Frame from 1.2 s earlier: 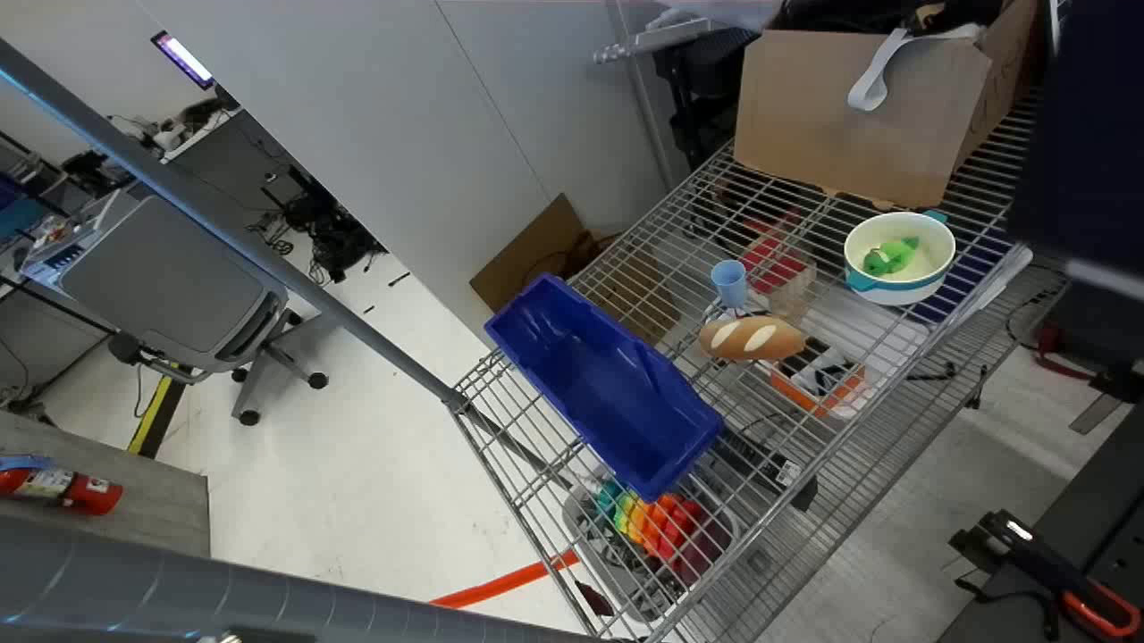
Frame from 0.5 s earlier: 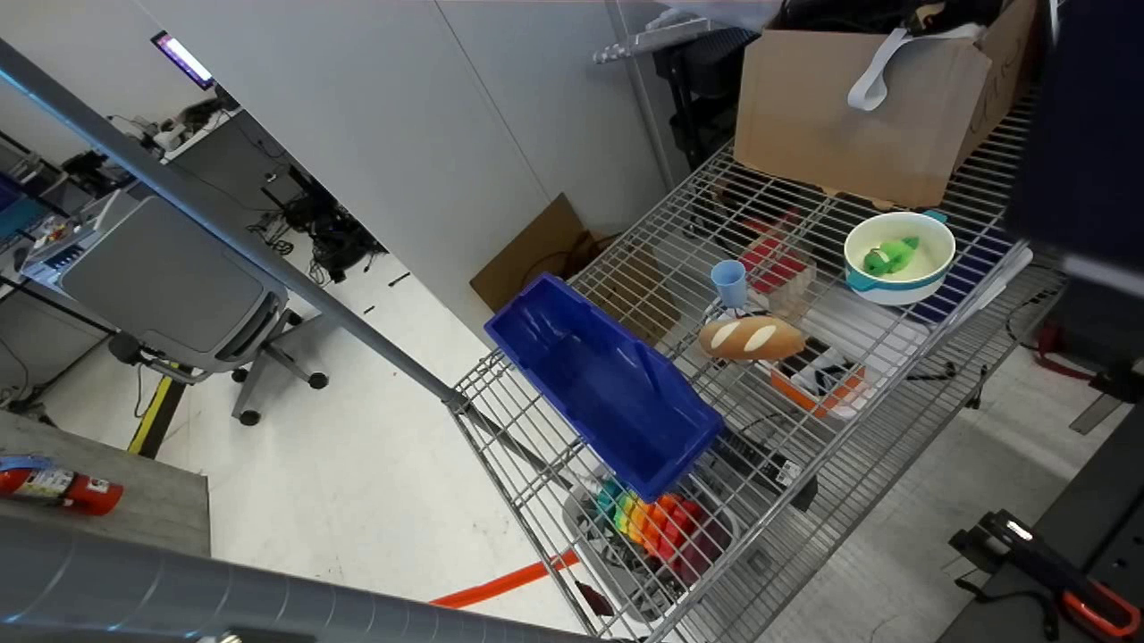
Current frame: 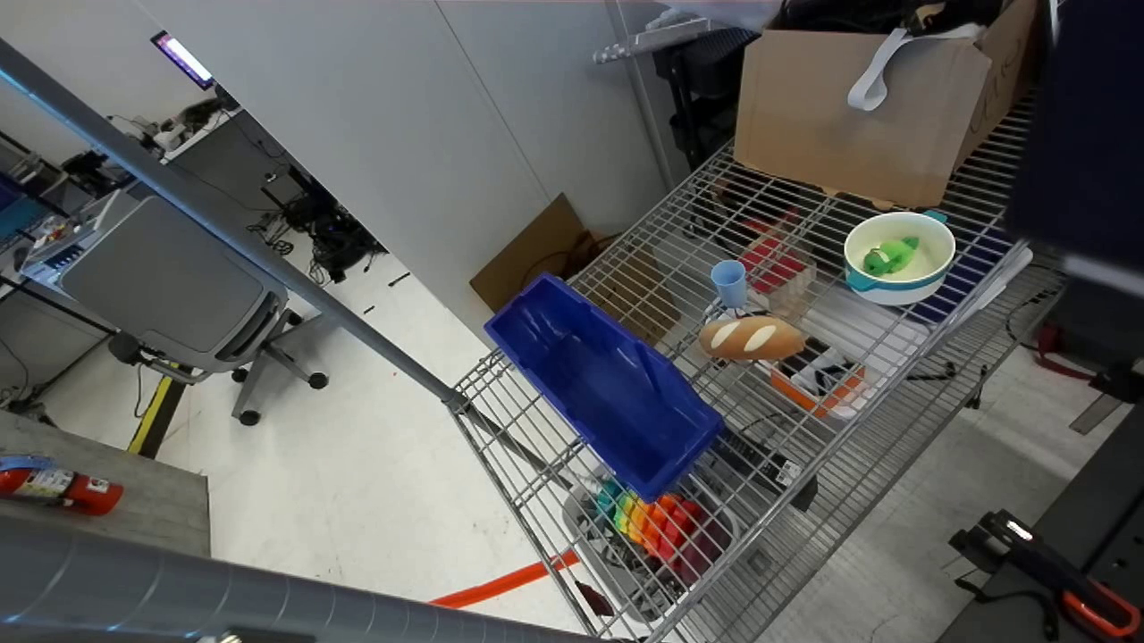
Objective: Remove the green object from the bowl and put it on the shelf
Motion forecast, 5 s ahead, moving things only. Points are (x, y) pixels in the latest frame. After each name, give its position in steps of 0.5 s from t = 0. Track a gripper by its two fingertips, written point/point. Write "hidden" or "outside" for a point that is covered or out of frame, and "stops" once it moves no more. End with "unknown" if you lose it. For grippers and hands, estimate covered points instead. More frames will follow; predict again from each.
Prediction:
gripper: outside outside outside outside outside/(989, 234) (948, 148)/(820, 200) (953, 157)/(843, 188) (940, 139)/(837, 162) (904, 178)/(816, 184) (930, 200)/(849, 203) (934, 227)/(855, 230)

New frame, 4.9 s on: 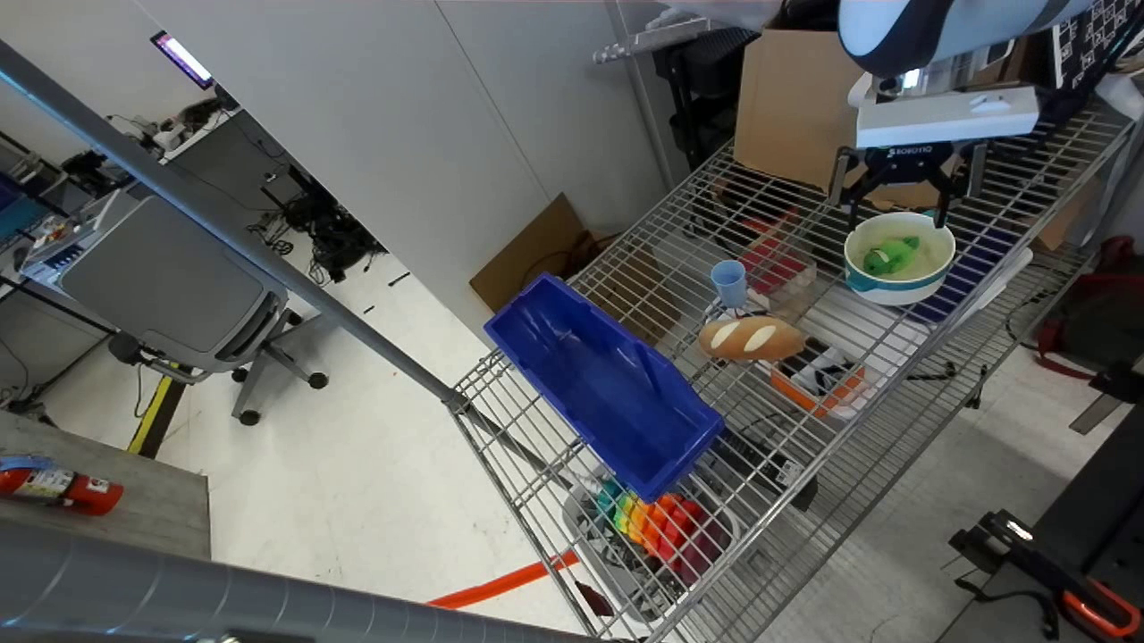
green toy: (890, 255) (890, 255) (890, 255) (895, 254) (894, 255) (882, 270) (852, 260) (804, 221) (755, 182) (753, 200) (758, 227)
teal and white bowl: (899, 257) (899, 257) (899, 257) (901, 257) (901, 257) (887, 273) (878, 286) stops
gripper: (935, 224)/(856, 228) (940, 230)/(863, 235) (928, 246)/(860, 251) (907, 251)/(881, 253) (884, 244)/(884, 244) (865, 284)/(865, 284) (836, 221)/(836, 221) (741, 116)/(740, 116) (736, 152)/(735, 152) (757, 219)/(756, 219) (772, 238)/(741, 240)

